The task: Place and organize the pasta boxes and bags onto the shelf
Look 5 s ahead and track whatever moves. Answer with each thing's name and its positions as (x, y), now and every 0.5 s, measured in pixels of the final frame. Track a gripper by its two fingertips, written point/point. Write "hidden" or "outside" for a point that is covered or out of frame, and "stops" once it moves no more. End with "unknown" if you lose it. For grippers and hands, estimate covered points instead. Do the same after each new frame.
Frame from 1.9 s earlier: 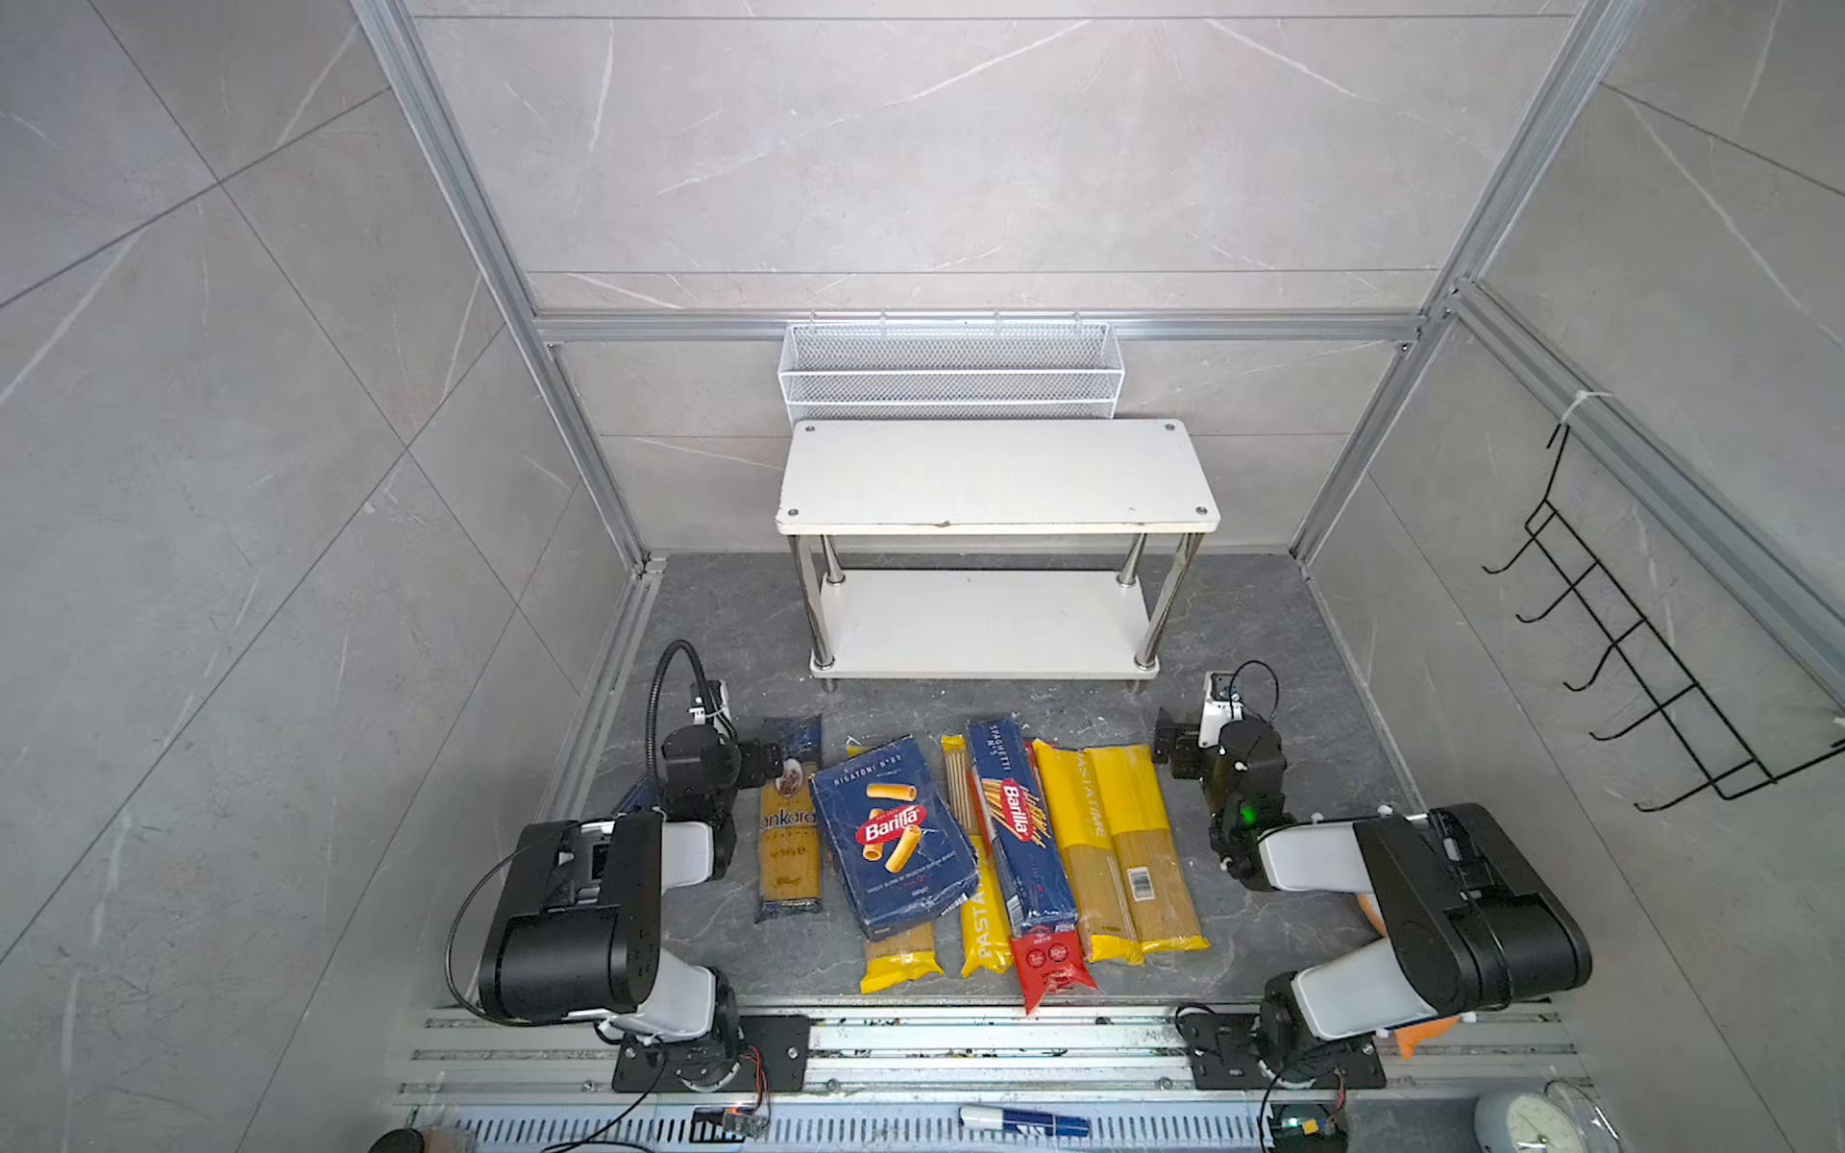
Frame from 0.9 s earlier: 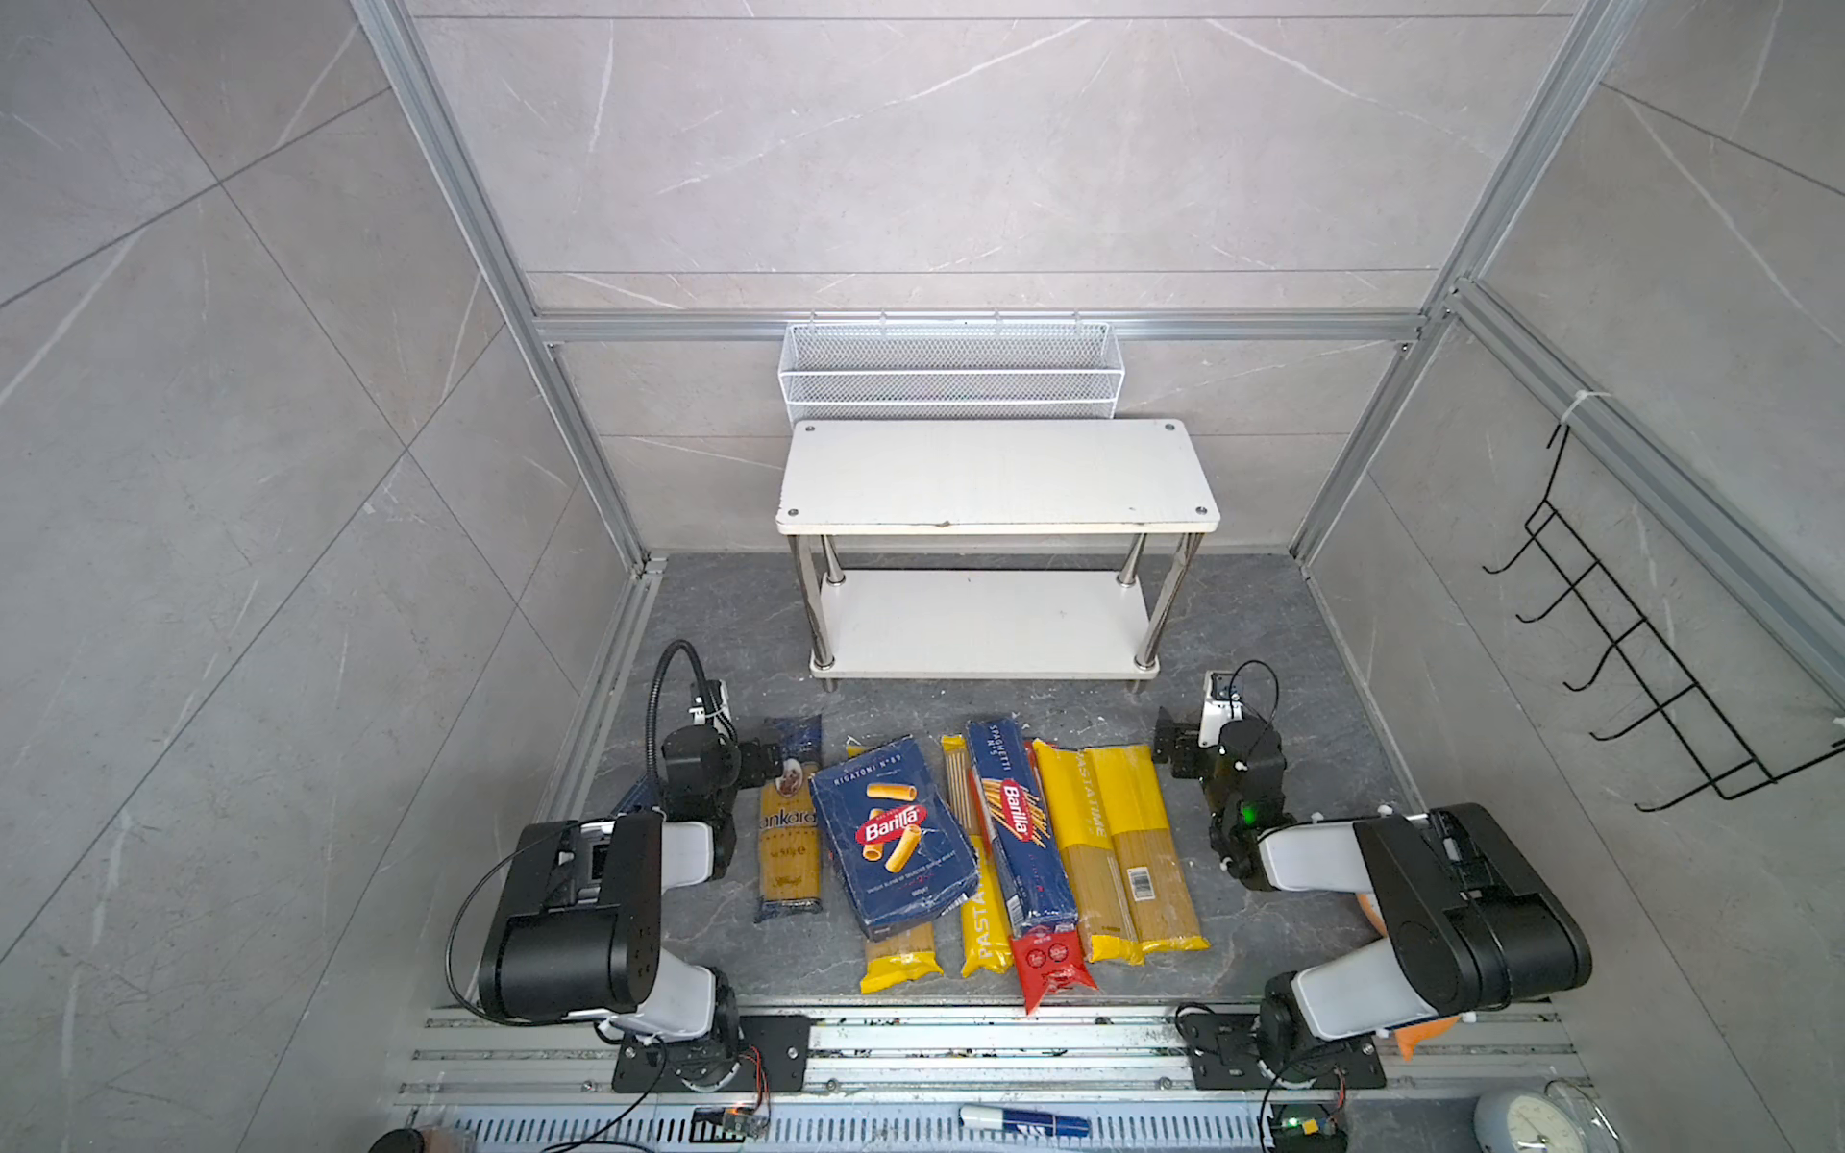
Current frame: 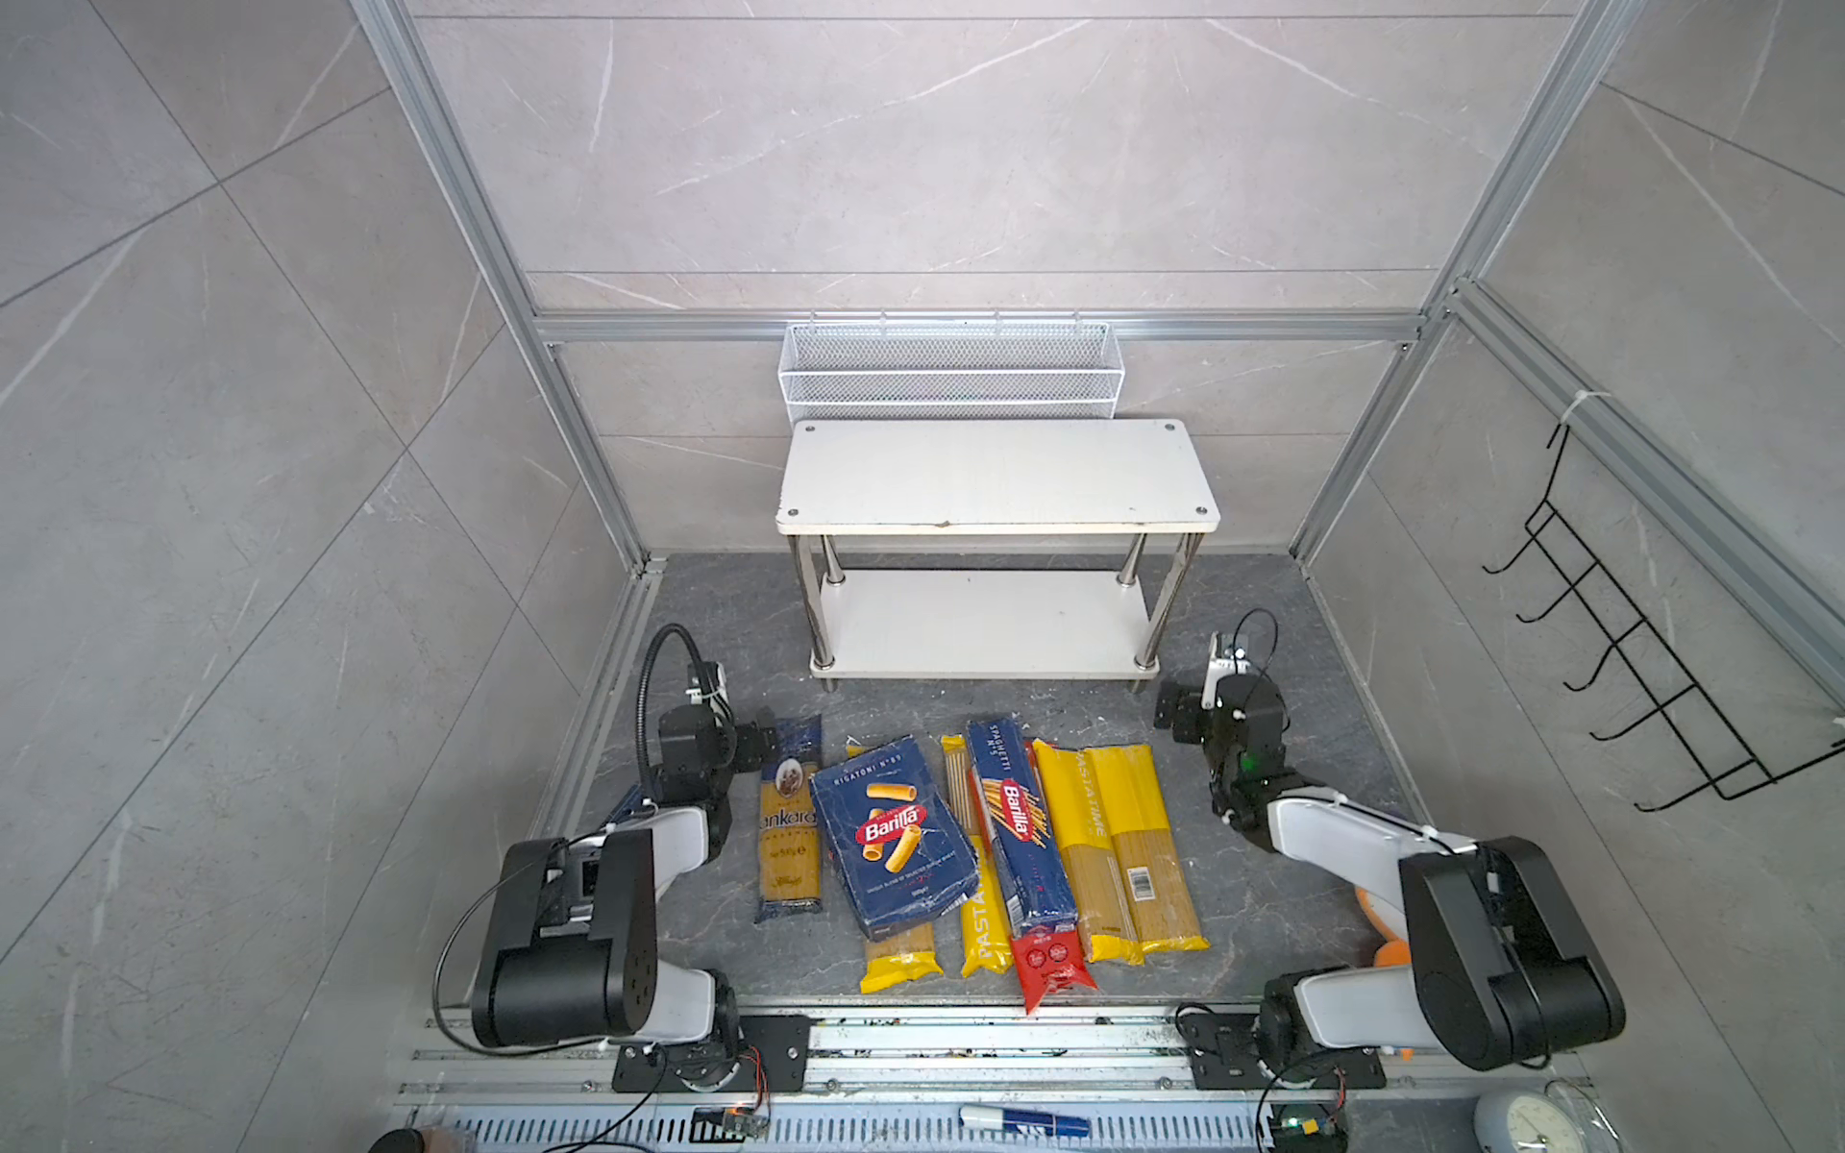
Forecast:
robot's left gripper: (698, 710)/(765, 704) (714, 705)/(788, 688) (793, 798)/(862, 788) (797, 852)/(862, 835) (803, 857)/(847, 842) (810, 849)/(840, 836) (815, 850)/(832, 843) (816, 851)/(833, 843) (804, 859)/(828, 848) (763, 853)/(821, 831) (753, 825)/(826, 804)
robot's right gripper: (1166, 681)/(1240, 686) (1136, 705)/(1215, 713) (1047, 800)/(1116, 790) (936, 892)/(996, 863) (911, 891)/(974, 874) (905, 878)/(967, 874) (900, 880)/(961, 877) (873, 878)/(928, 876) (878, 872)/(909, 871) (890, 866)/(917, 869) (926, 853)/(950, 854)

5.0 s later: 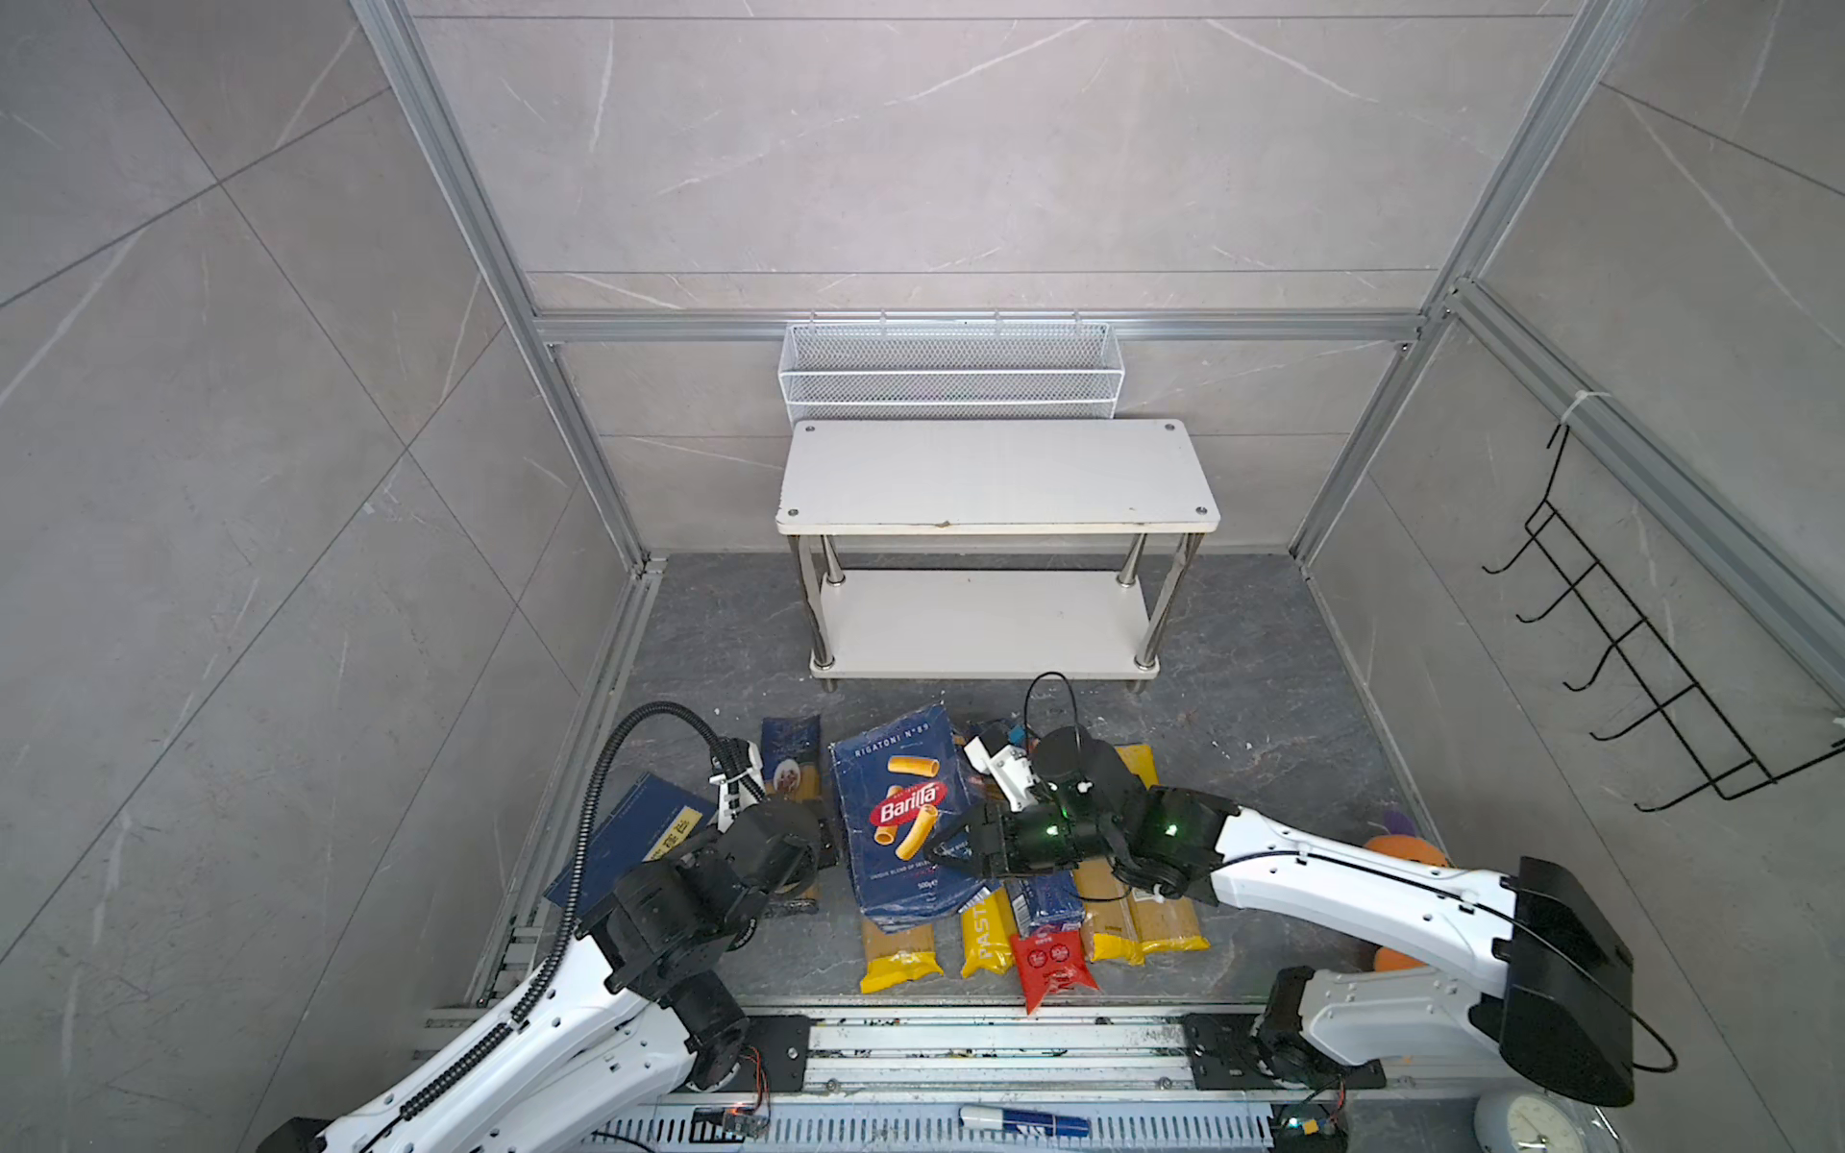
wide blue Barilla rigatoni box: (908, 813) (928, 758) (899, 602) (873, 438) (884, 447) (894, 455) (896, 458) (888, 457) (878, 456) stops
robot's left gripper: (753, 825)/(826, 805) (742, 802)/(820, 780) (744, 788)/(819, 764) (762, 767)/(835, 744) (769, 761)/(842, 739) stops
robot's right gripper: (926, 853)/(950, 854) (952, 805)/(978, 800) (916, 648)/(944, 651) (883, 476)/(907, 488) (896, 470)/(919, 492) (902, 466)/(950, 496) (944, 457)/(1005, 476) (903, 461)/(954, 479) (889, 465)/(939, 481) (917, 486)/(978, 492) (1004, 712)/(1073, 701)

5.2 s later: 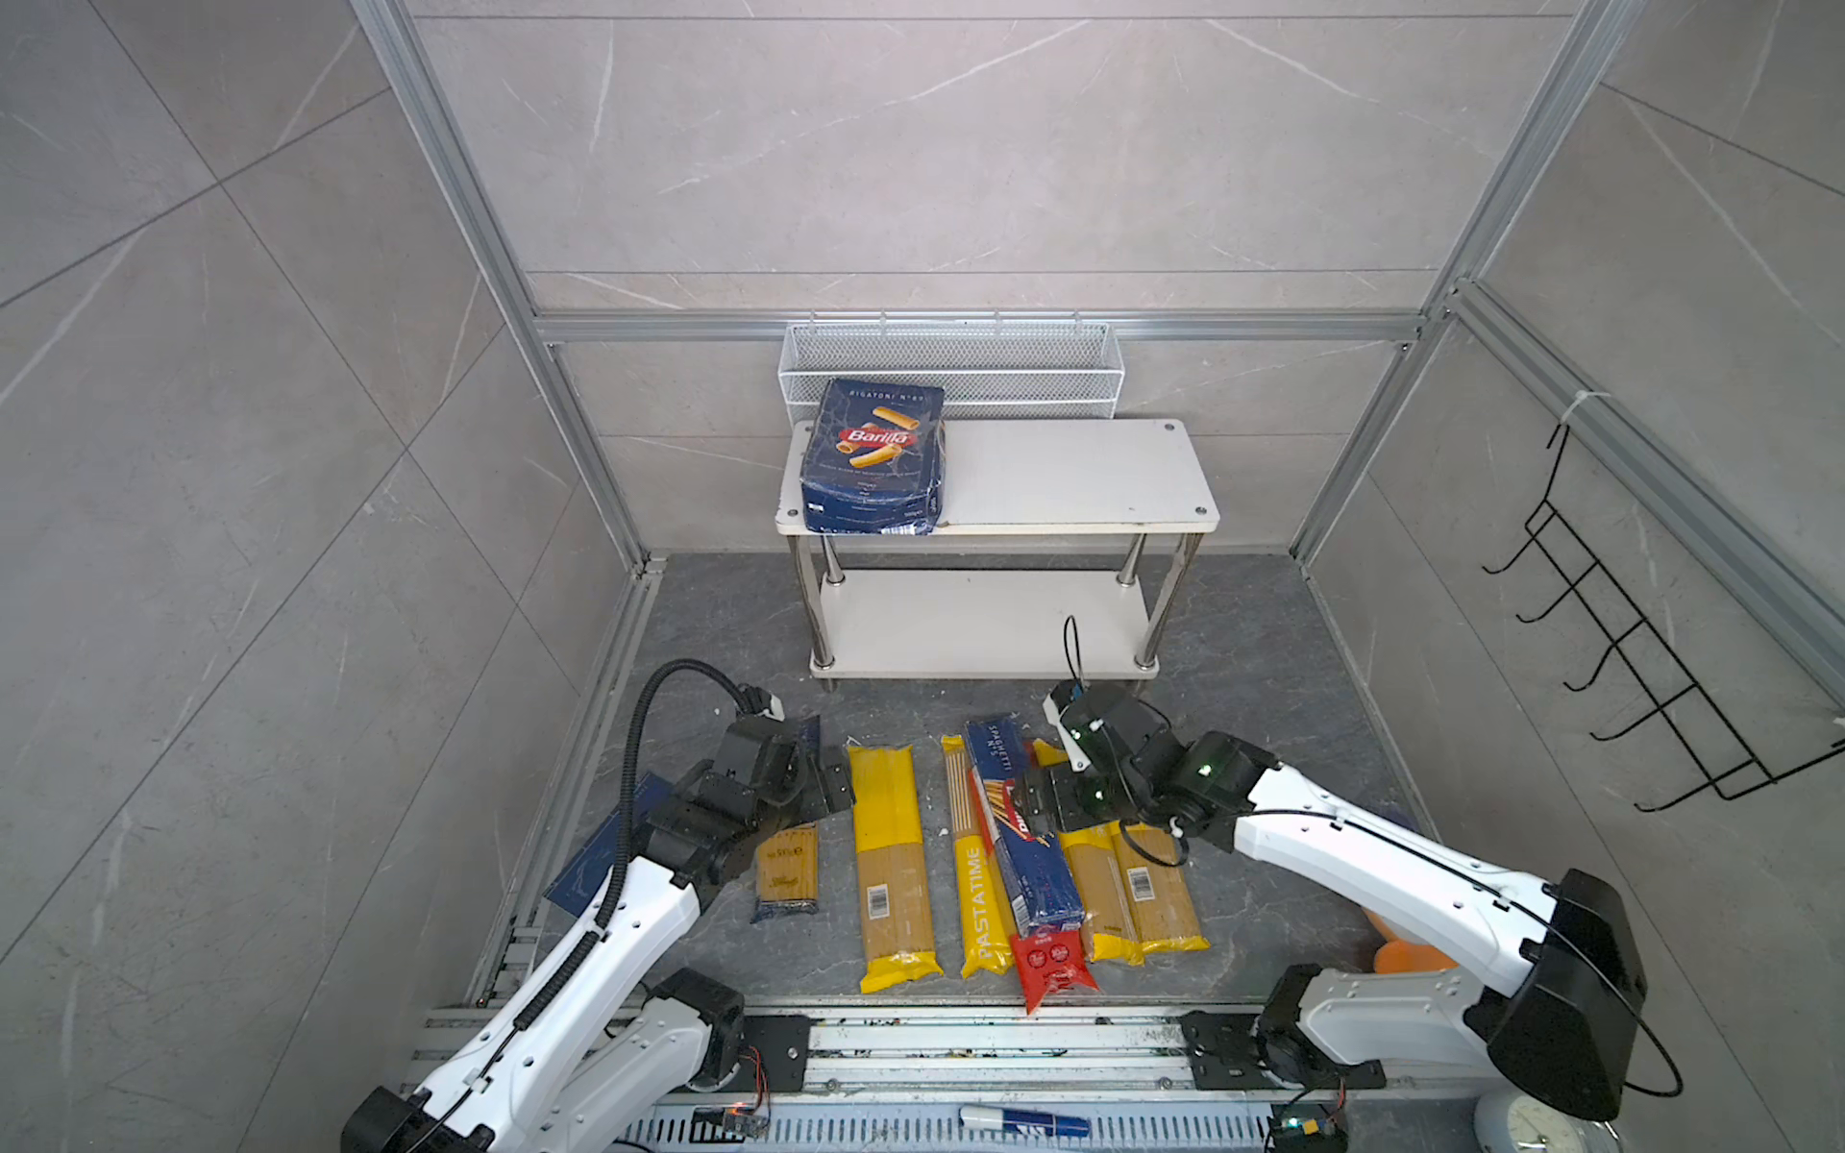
long blue Barilla spaghetti box: (1020, 822) (1020, 822) (1021, 822) (1027, 821) (1046, 818) (1070, 774) (1076, 670) (1048, 565) (1024, 487) (1015, 507) (1015, 507)
robot's left gripper: (779, 781)/(847, 760) (819, 812)/(884, 797) (824, 789)/(892, 776) (845, 789)/(912, 781) (829, 792)/(898, 785) (826, 788)/(896, 781) (844, 760)/(916, 756) (850, 738)/(923, 737) stops
robot's right gripper: (1013, 799)/(1083, 783) (994, 840)/(1062, 821) (990, 848)/(1048, 833) (1002, 843)/(1036, 836) (1022, 844)/(1052, 840) (1048, 806)/(1079, 801) (1047, 685)/(1084, 676) (1012, 544)/(1049, 540) (1002, 510)/(1041, 510) (978, 482)/(1043, 486) (1027, 506)/(1095, 504)

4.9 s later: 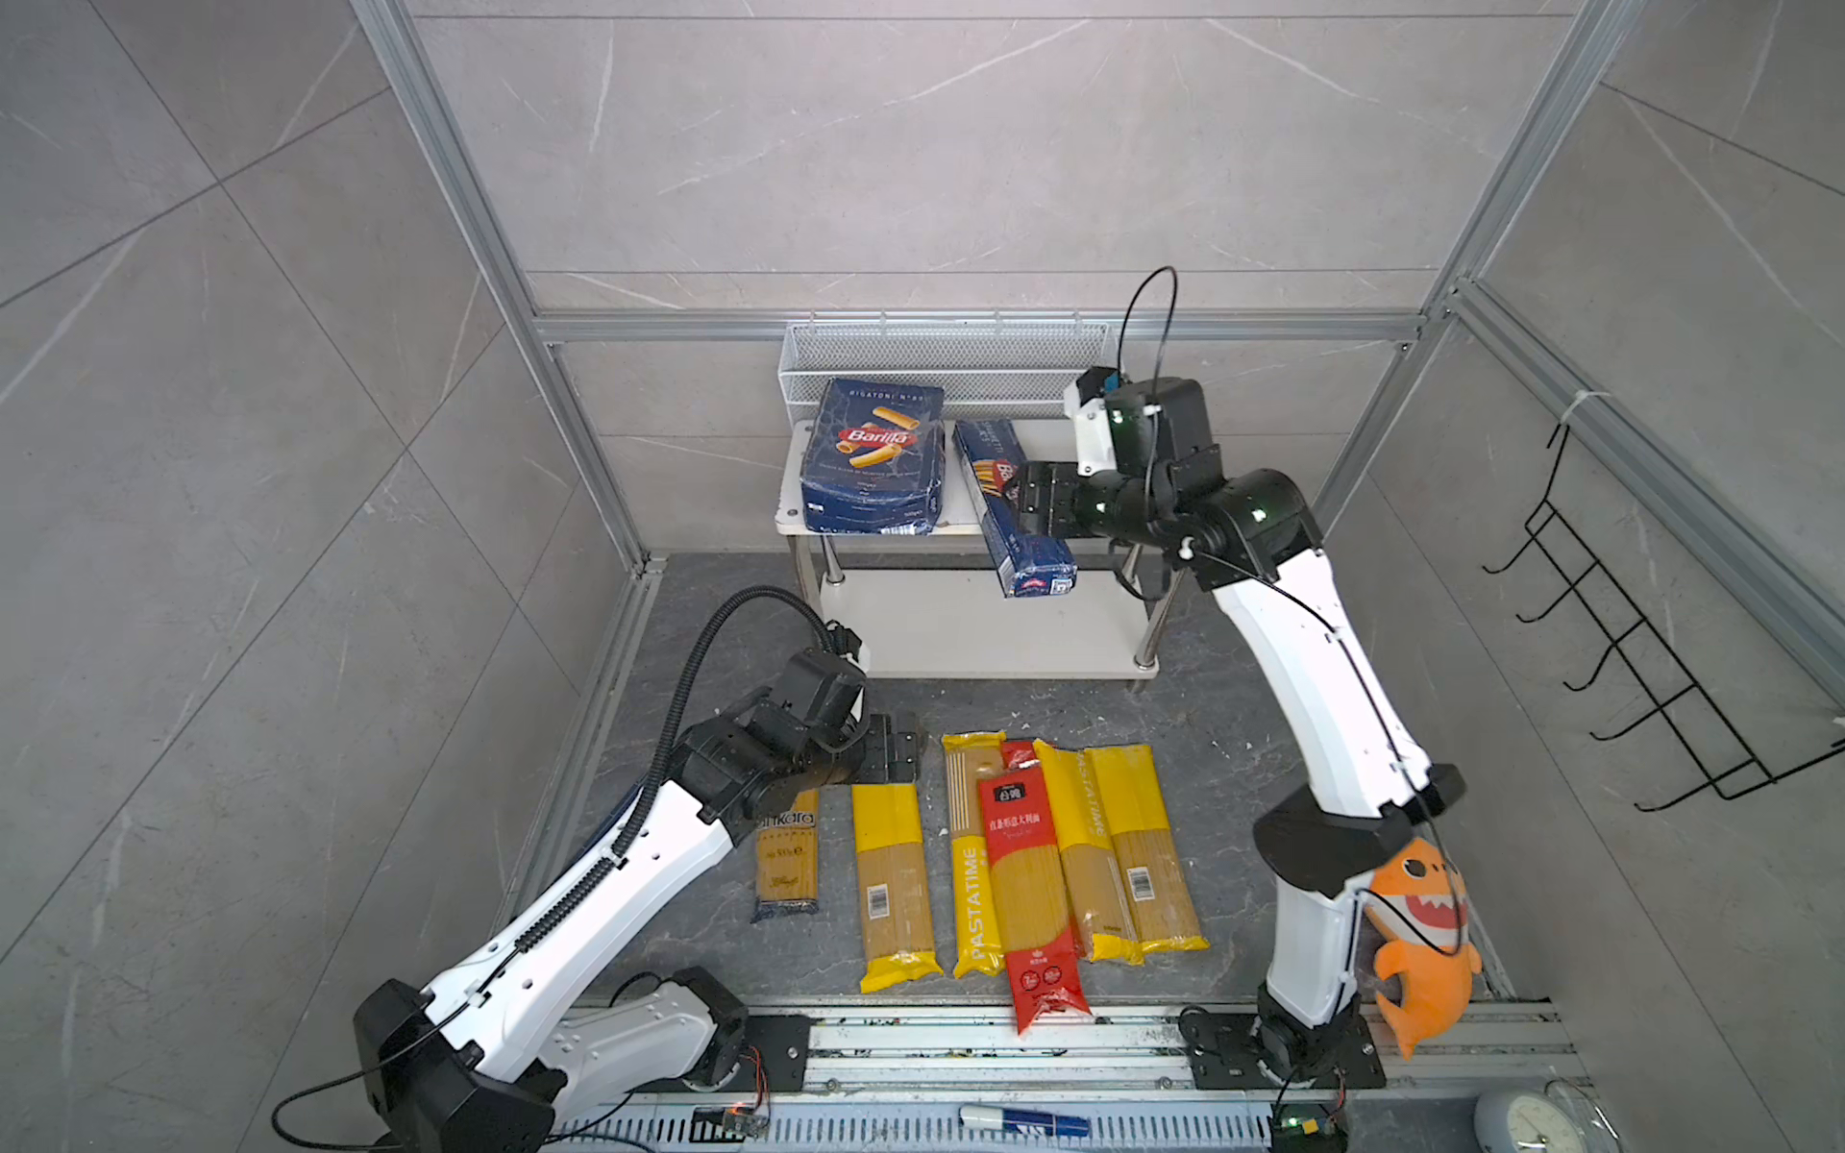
robot's left gripper: (850, 735)/(923, 734) (842, 733)/(916, 732) (817, 758)/(892, 753) (817, 757)/(893, 753) (819, 758)/(894, 754) (819, 759)/(895, 755) (814, 808)/(886, 799) (820, 833)/(890, 818) (824, 828)/(892, 813) stops
robot's right gripper: (1004, 492)/(1072, 492) (1070, 593)/(1125, 588) (1049, 596)/(1101, 591) (1019, 557)/(1068, 554) (994, 564)/(1042, 559) (1023, 606)/(1090, 597) (1051, 803)/(1116, 791) (1072, 877)/(1140, 870) (1062, 902)/(1122, 899) (1062, 899)/(1093, 899) (1086, 893)/(1113, 892)

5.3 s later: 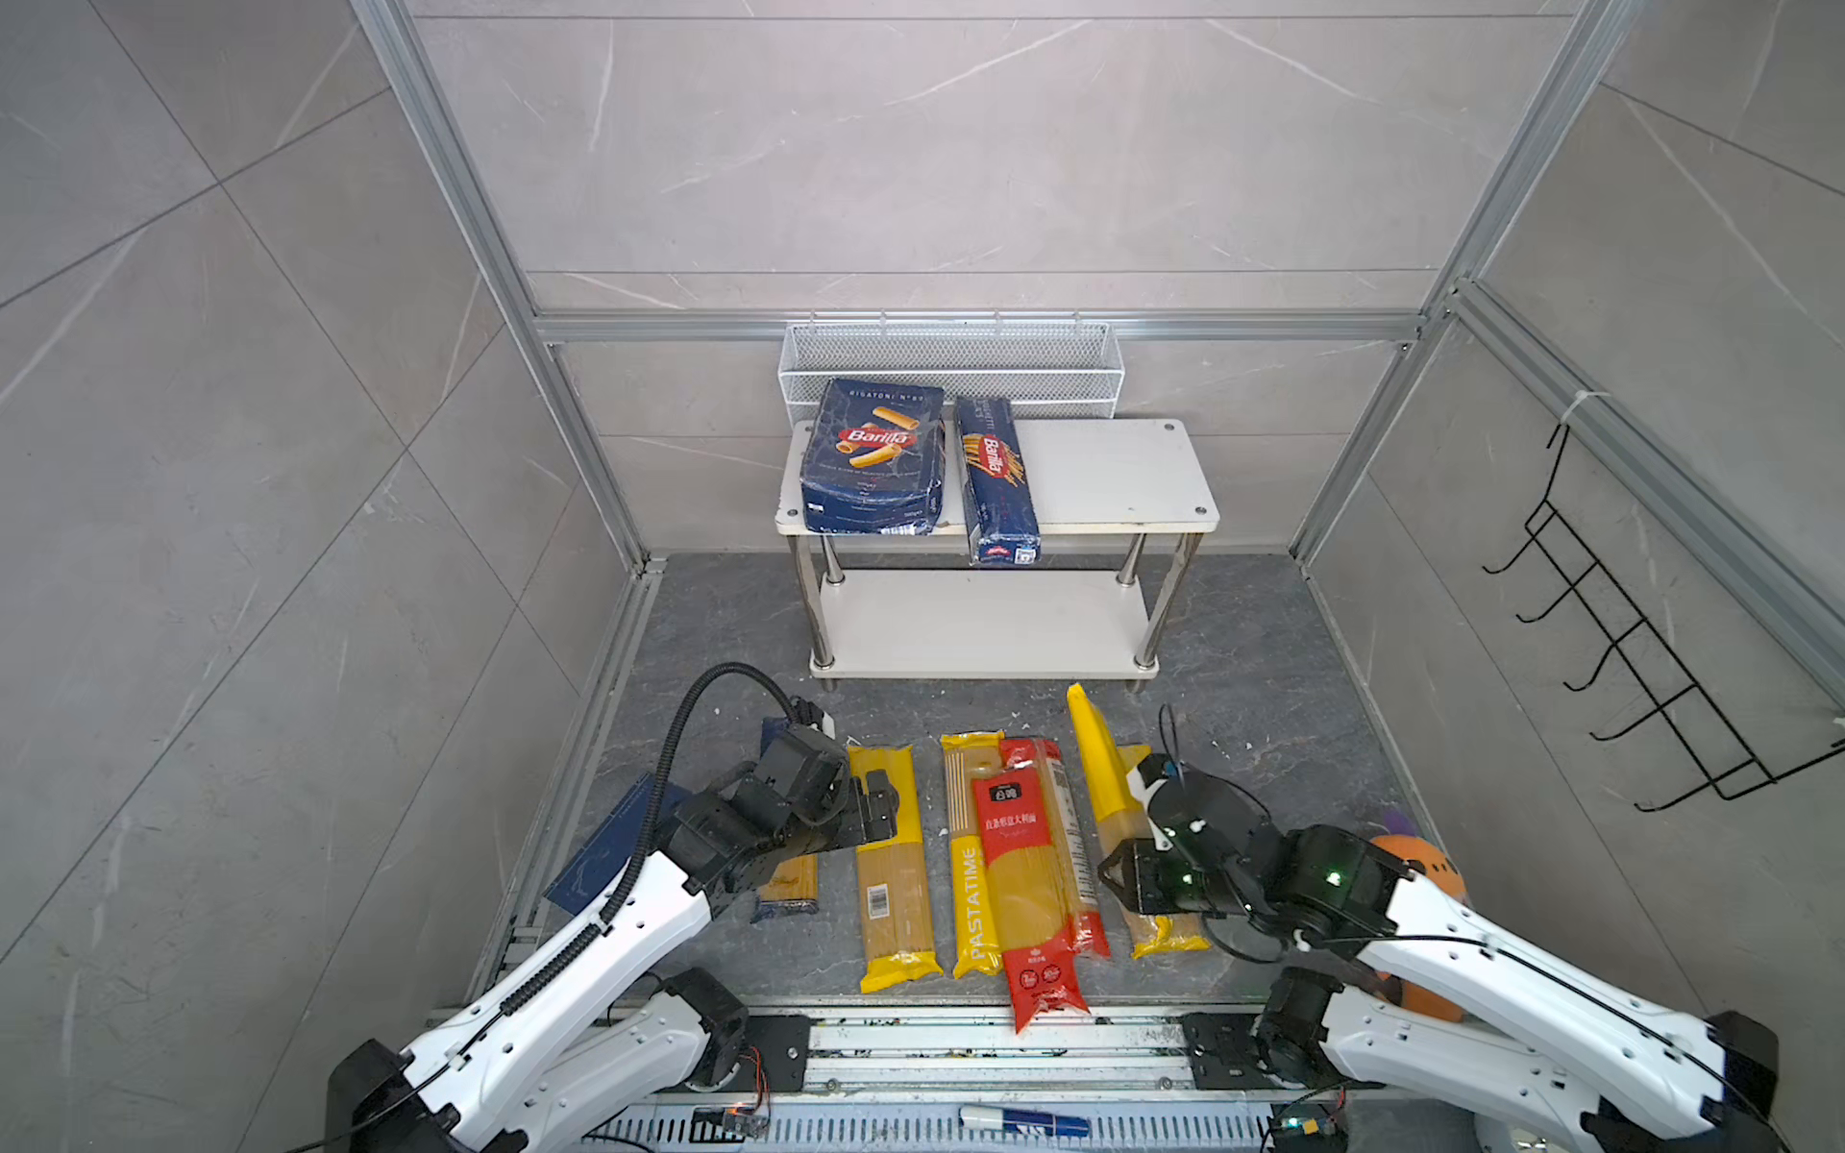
yellow spaghetti bag: (1116, 816) (1106, 690) (1096, 564) (1087, 438) (1089, 463) (1076, 484) (1069, 492) (1067, 490) stops
robot's left gripper: (827, 808)/(897, 794) (834, 792)/(904, 779) (839, 774)/(911, 763) (838, 759)/(911, 750) stops
robot's right gripper: (1100, 872)/(1126, 871) (1151, 796)/(1177, 793) (1084, 629)/(1114, 625) (1067, 508)/(1095, 507) (1079, 516)/(1106, 516) (1053, 491)/(1107, 493) (1089, 506)/(1143, 508) (1108, 581)/(1147, 581) (1079, 561)/(1116, 561) (1061, 559)/(1114, 559) (1124, 667)/(1190, 667)

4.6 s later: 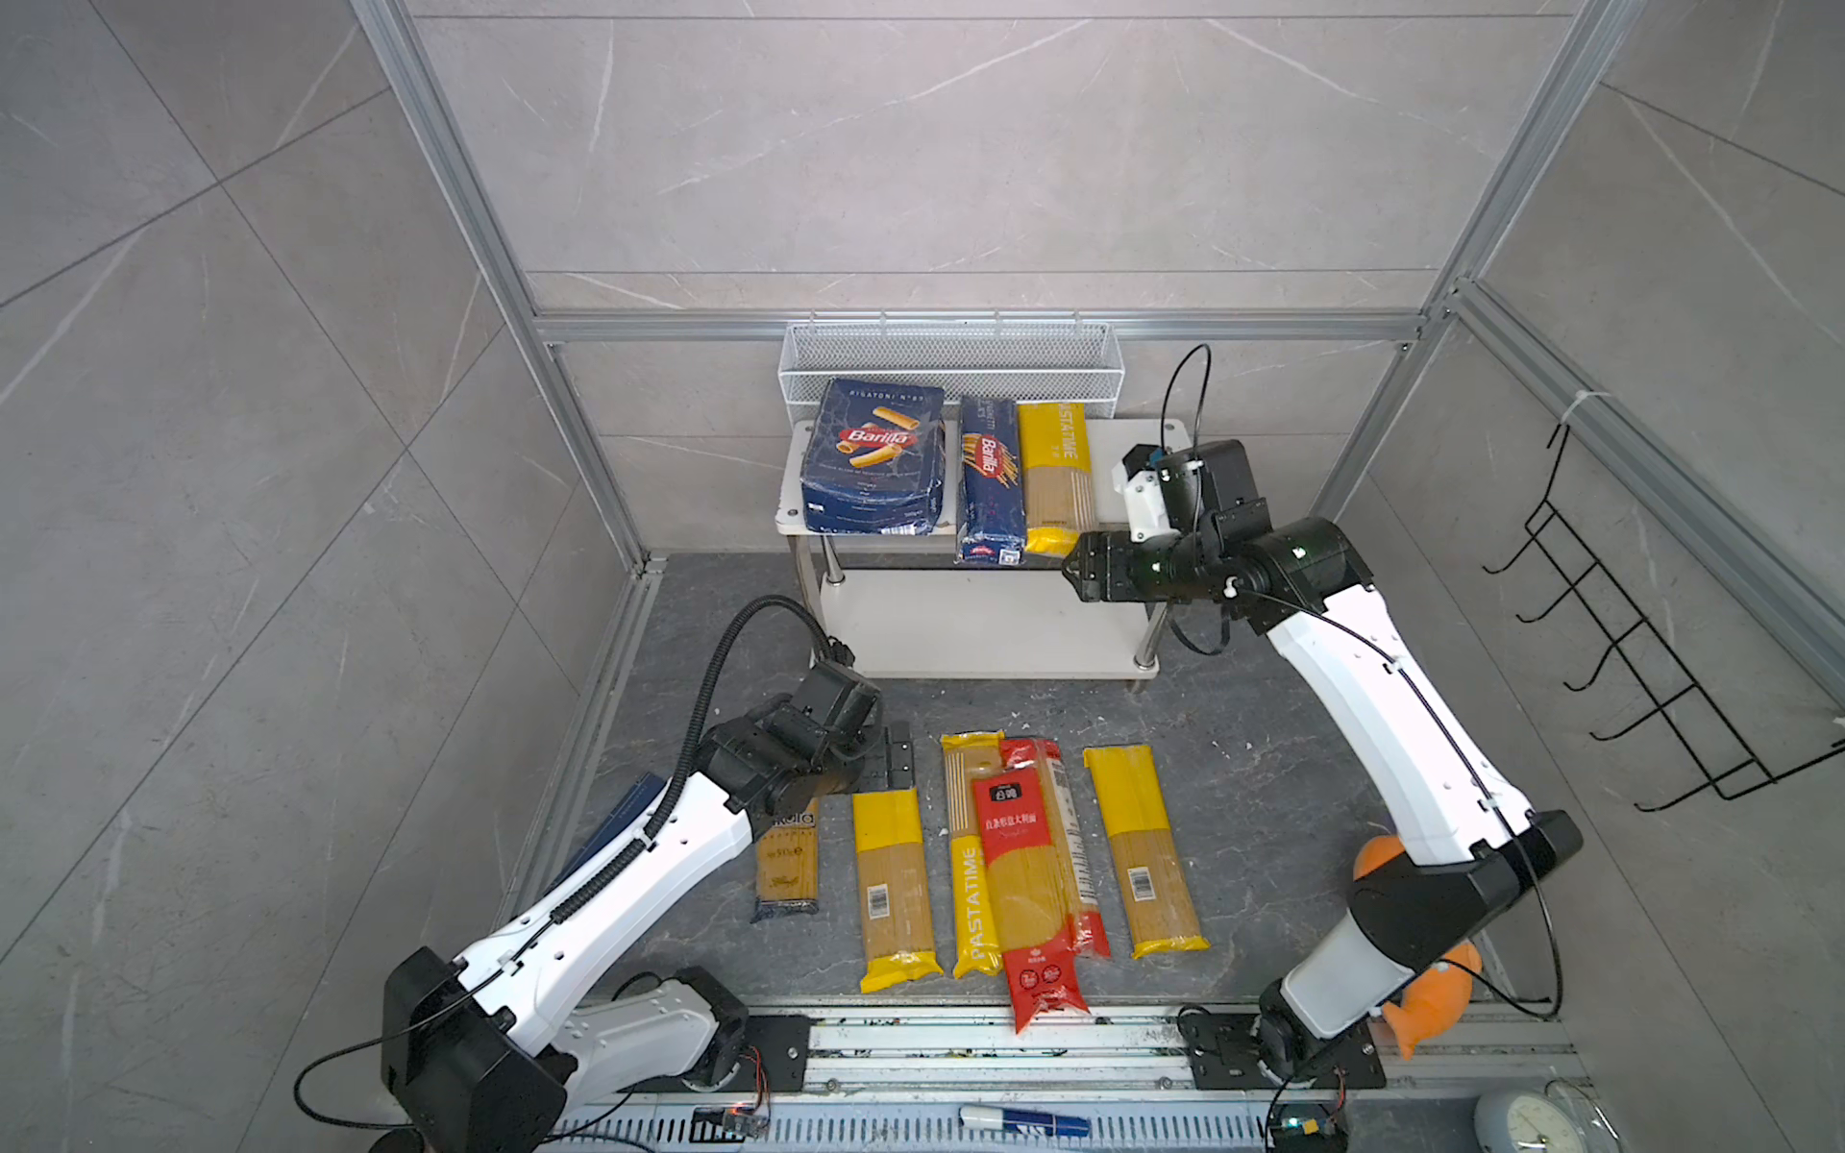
red spaghetti bag: (1026, 896) (1026, 896) (1026, 896) (1026, 896) (1026, 896) (1020, 894) (1044, 868) (1078, 836) (1163, 758) (1172, 626) (1183, 498)
robot's left gripper: (835, 751)/(910, 745) (834, 753)/(909, 748) (817, 787)/(891, 779) (801, 804)/(877, 795) (779, 816)/(855, 804) (777, 819)/(853, 807) (774, 819)/(851, 806) (780, 803)/(857, 789) (797, 778)/(875, 765) (826, 733)/(904, 725) (831, 710)/(909, 705)
robot's right gripper: (1065, 568)/(1123, 567) (1128, 713)/(1193, 715) (1113, 821)/(1181, 824) (1025, 912)/(1095, 893) (998, 929)/(1067, 908) (999, 922)/(1045, 910) (1028, 893)/(1052, 891) (1066, 857)/(1087, 856) (1153, 792)/(1174, 790) (1170, 670)/(1194, 668) (1167, 498)/(1189, 502)

